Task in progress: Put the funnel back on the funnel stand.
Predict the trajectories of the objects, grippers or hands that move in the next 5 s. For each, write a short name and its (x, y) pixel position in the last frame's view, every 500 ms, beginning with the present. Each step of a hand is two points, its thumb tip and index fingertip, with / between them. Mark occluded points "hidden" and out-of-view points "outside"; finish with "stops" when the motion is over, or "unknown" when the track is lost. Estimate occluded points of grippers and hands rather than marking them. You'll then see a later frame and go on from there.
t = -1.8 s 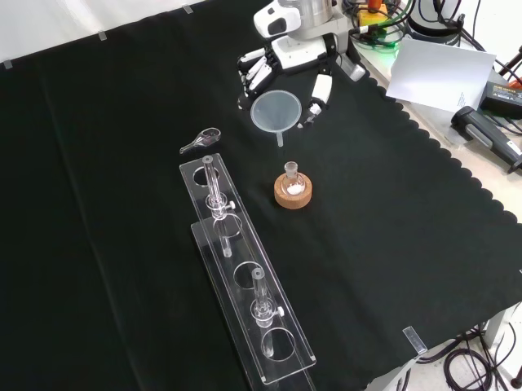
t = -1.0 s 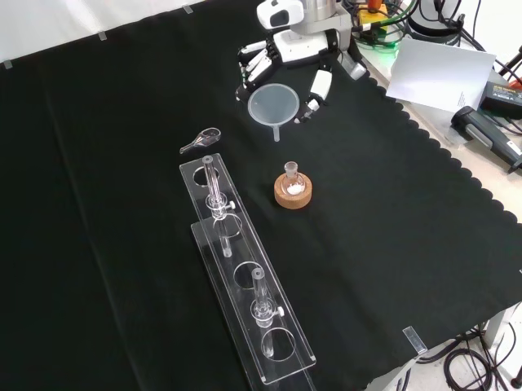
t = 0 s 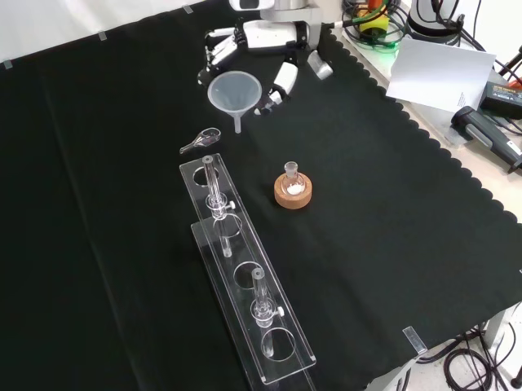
translucent plastic funnel: (235, 96) (213, 85) (201, 85) (193, 86) (198, 96) (201, 105) (199, 113) (193, 121) (188, 129) (193, 129) (192, 136)
five-fingered robot hand: (257, 112)/(202, 82) (236, 102)/(180, 68) (223, 103)/(167, 69) (217, 104)/(159, 70) (222, 113)/(163, 81) (226, 122)/(165, 91) (223, 129)/(163, 99) (217, 136)/(157, 108) (212, 144)/(151, 116) (218, 144)/(157, 116) (215, 152)/(156, 125)

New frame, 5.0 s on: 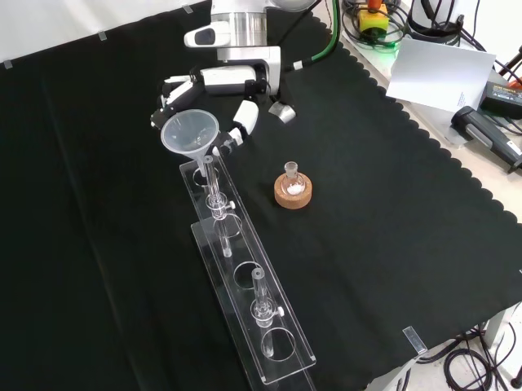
translucent plastic funnel: (192, 136) (193, 139) (195, 145) (197, 150) (200, 156) (202, 160) (203, 162) (202, 169) stops
five-fingered robot hand: (215, 152)/(156, 125) (215, 154)/(157, 128) (218, 159)/(161, 134) (221, 163)/(164, 141) (223, 168)/(167, 147) (226, 172)/(170, 152) (228, 174)/(170, 155) (233, 176)/(170, 157) (237, 171)/(167, 150) (236, 162)/(162, 139) (235, 147)/(157, 120)

